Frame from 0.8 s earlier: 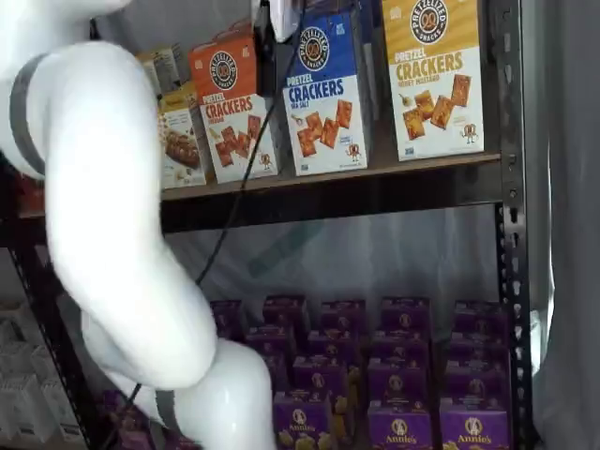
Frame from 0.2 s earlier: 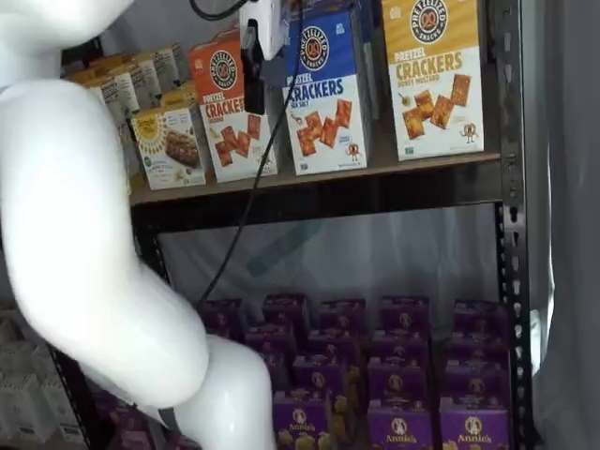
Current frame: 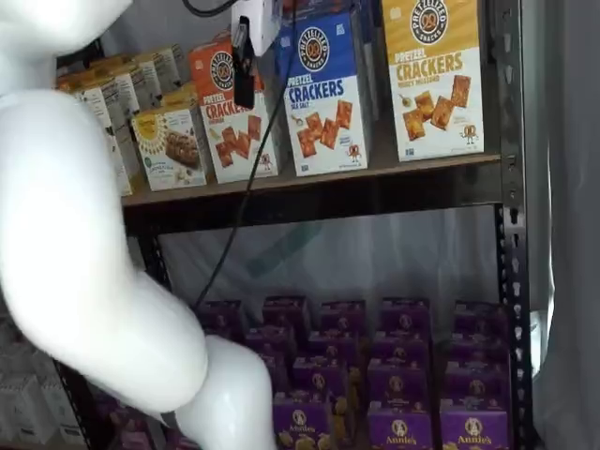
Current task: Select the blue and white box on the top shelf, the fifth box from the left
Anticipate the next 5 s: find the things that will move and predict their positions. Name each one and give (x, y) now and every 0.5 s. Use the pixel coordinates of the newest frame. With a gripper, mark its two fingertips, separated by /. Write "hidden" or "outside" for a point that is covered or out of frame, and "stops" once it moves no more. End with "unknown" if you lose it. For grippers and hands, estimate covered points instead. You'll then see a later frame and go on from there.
blue and white pretzel crackers box: (323, 92) (323, 92) (323, 92) (323, 92) (323, 92) (323, 92) (322, 93) (321, 94) (320, 94) (317, 94) (311, 96)
robot gripper: (244, 107)/(252, 99) (245, 68)/(253, 64) (251, 36)/(259, 35) (277, 32)/(282, 31) (295, 43)/(300, 41) (300, 55)/(305, 53) (300, 65)/(305, 61) (300, 72)/(306, 68) (300, 73)/(305, 68) (297, 69)/(303, 65) (289, 65)/(296, 61)

